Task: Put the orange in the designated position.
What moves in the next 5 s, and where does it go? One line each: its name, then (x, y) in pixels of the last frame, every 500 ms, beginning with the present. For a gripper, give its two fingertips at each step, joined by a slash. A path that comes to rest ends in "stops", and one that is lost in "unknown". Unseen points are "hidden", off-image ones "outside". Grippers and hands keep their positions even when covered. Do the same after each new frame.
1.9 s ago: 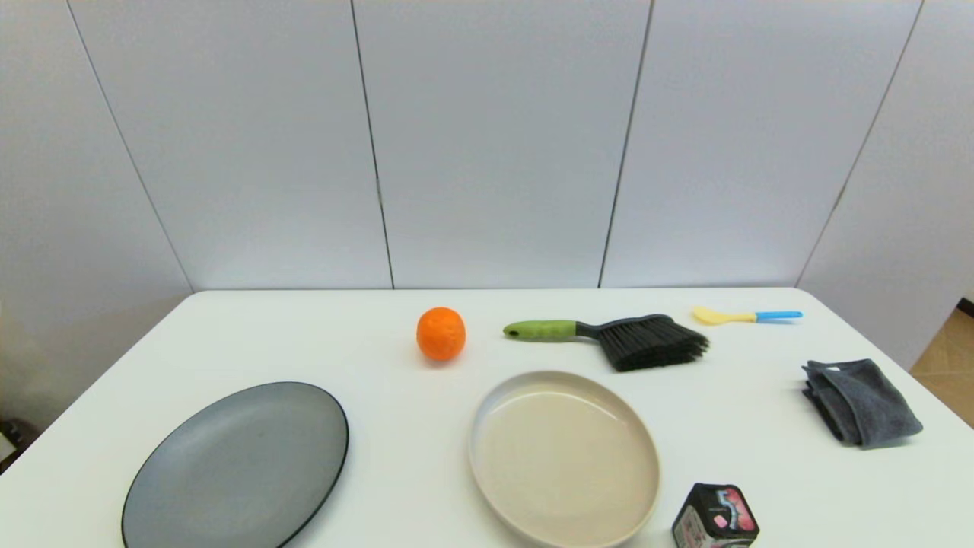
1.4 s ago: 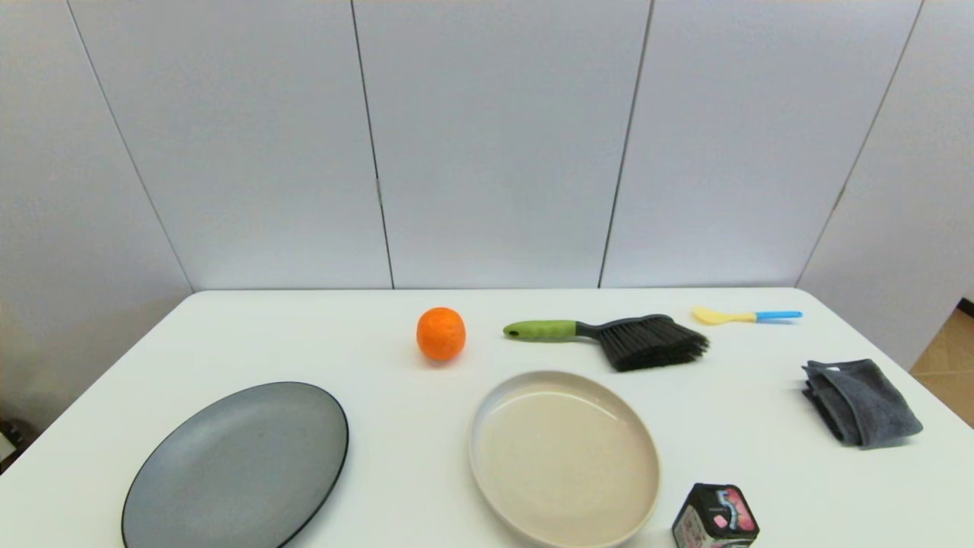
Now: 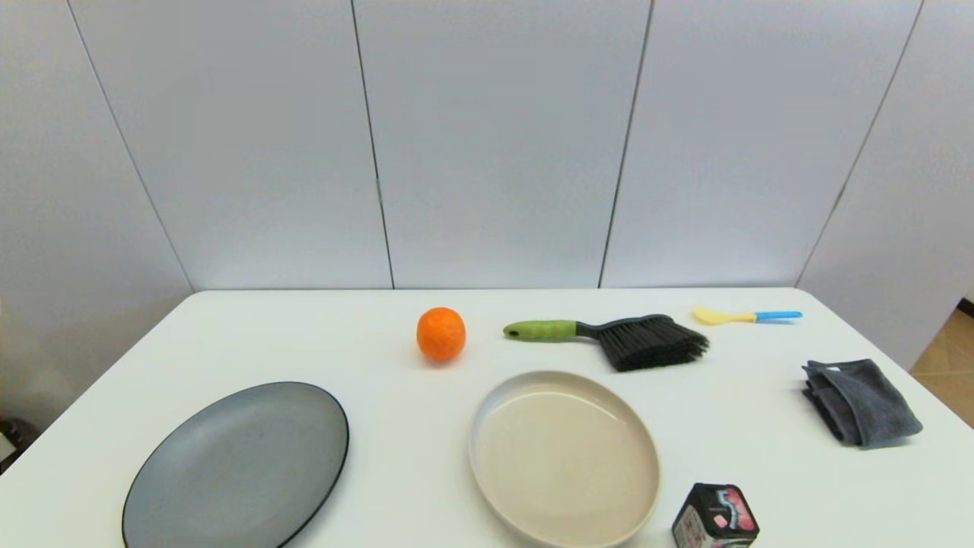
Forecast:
robot's left gripper: outside outside (204, 157)/(282, 188) (345, 256)/(404, 287) (397, 261)/(448, 284) (418, 287)/(467, 305) (424, 303)/(473, 320) (423, 315)/(472, 333) (428, 322)/(476, 340) (430, 325)/(478, 343) (437, 321)/(485, 340)

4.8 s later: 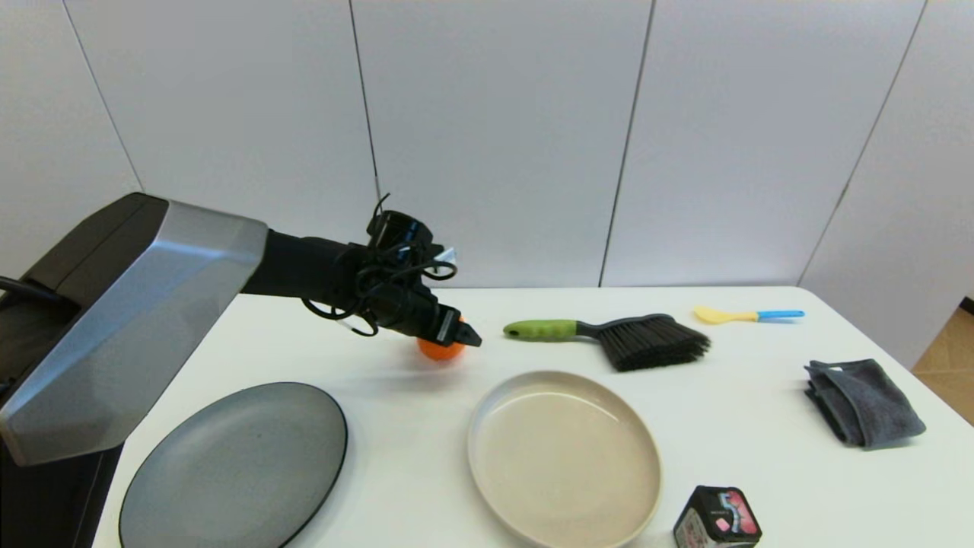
orange: (441, 333) (442, 335) (443, 336) (441, 340) (406, 353) (367, 394) (388, 419) (410, 443) stops
robot's left gripper: (435, 323)/(483, 342) (438, 320)/(487, 339) (440, 316)/(478, 332) (442, 317)/(473, 330) (407, 328)/(441, 343) (375, 368)/(412, 390) (406, 395)/(443, 423) (417, 412)/(452, 439) (414, 407)/(458, 438) (408, 391)/(461, 428) (373, 326)/(437, 363)

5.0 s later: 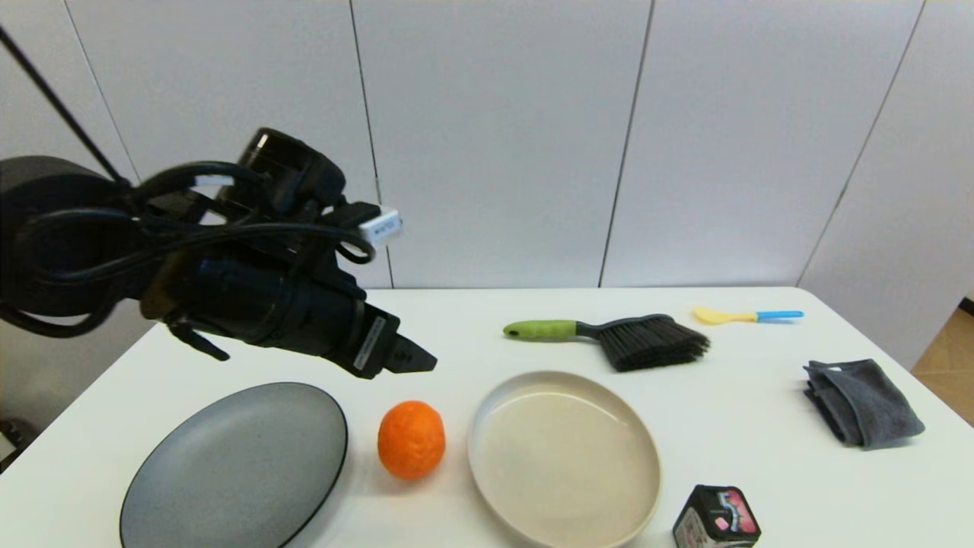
robot's left gripper: (373, 326)/(437, 363) (255, 271)/(332, 302) (48, 221)/(153, 249) outside/(31, 217) outside outside outside outside outside outside outside

